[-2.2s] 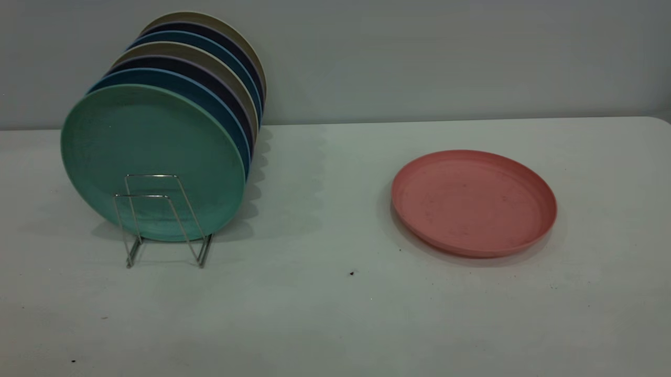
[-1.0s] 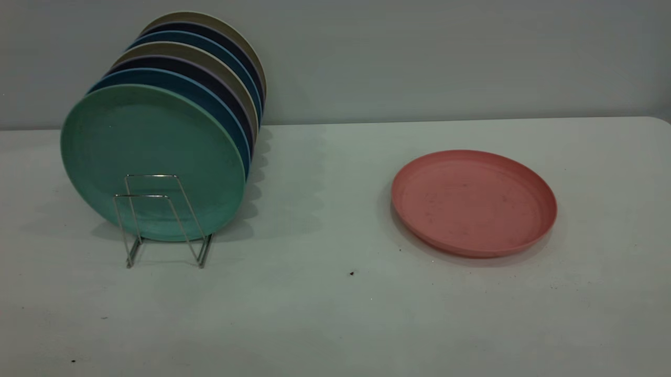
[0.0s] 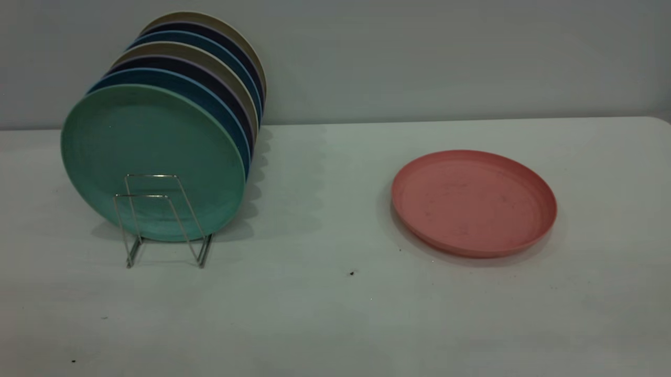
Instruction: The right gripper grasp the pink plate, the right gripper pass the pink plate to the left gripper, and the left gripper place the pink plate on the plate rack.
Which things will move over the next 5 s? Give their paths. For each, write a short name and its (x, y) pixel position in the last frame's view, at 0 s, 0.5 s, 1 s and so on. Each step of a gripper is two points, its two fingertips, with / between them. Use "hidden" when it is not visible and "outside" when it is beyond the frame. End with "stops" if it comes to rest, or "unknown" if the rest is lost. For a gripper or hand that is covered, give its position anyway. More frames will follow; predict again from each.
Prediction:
pink plate: (474, 203) (474, 203) (474, 203) (474, 203) (474, 203) (474, 203) (470, 211) (443, 207) (407, 195) (371, 186) (334, 197)
robot's left gripper: outside outside outside/(30, 111) (43, 102)/(68, 86) (48, 109)/(72, 92) (51, 113)/(73, 96) (51, 113)/(73, 96) (60, 107)/(82, 83) (145, 143)/(164, 116) (176, 169)/(194, 141) (172, 167)/(190, 141)
robot's right gripper: outside outside (602, 140)/(632, 141) (579, 164)/(601, 172) (552, 184)/(572, 191) (536, 202)/(554, 211) (538, 213)/(539, 214) (520, 201)/(521, 201) (488, 173)/(489, 174) (439, 189)/(439, 189) (395, 202)/(396, 202)

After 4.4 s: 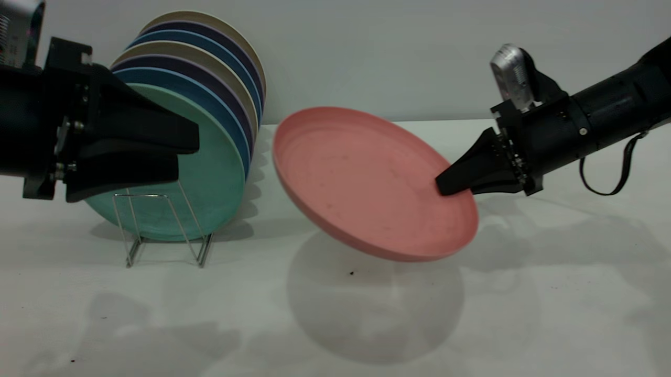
pink plate: (375, 184) (339, 195) (313, 198) (303, 187) (332, 205) (326, 203) (311, 196) (291, 193) (267, 198) (258, 200) (224, 231)
robot's left gripper: (176, 167)/(193, 139) (174, 165)/(192, 138) (162, 174)/(183, 150) (164, 178)/(185, 154) (179, 178)/(193, 158) (175, 181)/(190, 162) (175, 169)/(190, 149) (173, 171)/(188, 151) (170, 172)/(184, 155) (164, 172)/(171, 165) (141, 196)/(143, 195)
robot's right gripper: (443, 188)/(443, 188) (398, 201)/(399, 201) (390, 181)/(390, 181) (355, 185)/(355, 186) (411, 190)/(411, 190) (401, 181)/(401, 181) (388, 184)/(388, 185) (366, 185)/(367, 185) (352, 183)/(353, 183) (342, 173)/(349, 183) (371, 139)/(388, 170)

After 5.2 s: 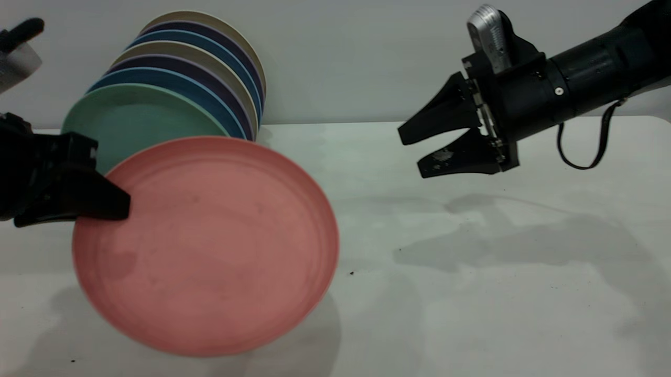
pink plate: (206, 246) (182, 257) (151, 180) (137, 149) (116, 103) (103, 86) (100, 88) (100, 100) (104, 124) (112, 146) (136, 165)
robot's left gripper: (124, 206)/(126, 206) (118, 187)/(120, 188) (115, 87)/(116, 89) (124, 42)/(124, 45) (105, 23)/(105, 26) outside outside/(108, 0) (112, 16)/(112, 18) (124, 46)/(123, 49) (134, 71)/(133, 74) (138, 59)/(133, 89)
robot's right gripper: (402, 136)/(419, 168) (460, 197)/(479, 217) (517, 177)/(541, 185) (551, 198)/(579, 202) stops

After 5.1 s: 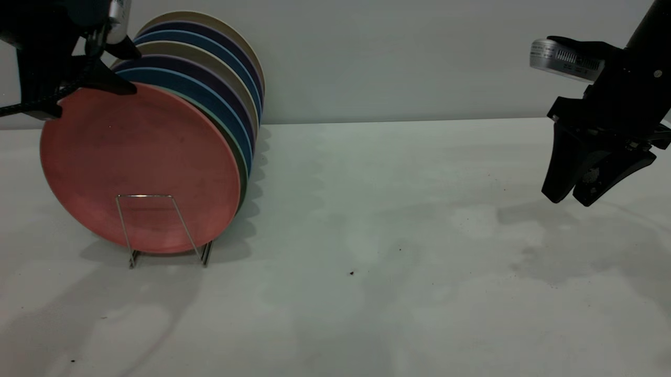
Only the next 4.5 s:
pink plate: (141, 168) (143, 183) stops
robot's left gripper: (138, 56)/(133, 89) (128, 19)/(123, 58) (118, 17)/(133, 46) outside/(19, 85) outside outside outside outside outside outside
robot's right gripper: (549, 194)/(577, 198) (549, 194)/(577, 198) (551, 196)/(578, 199) (652, 189)/outside outside outside outside outside outside outside

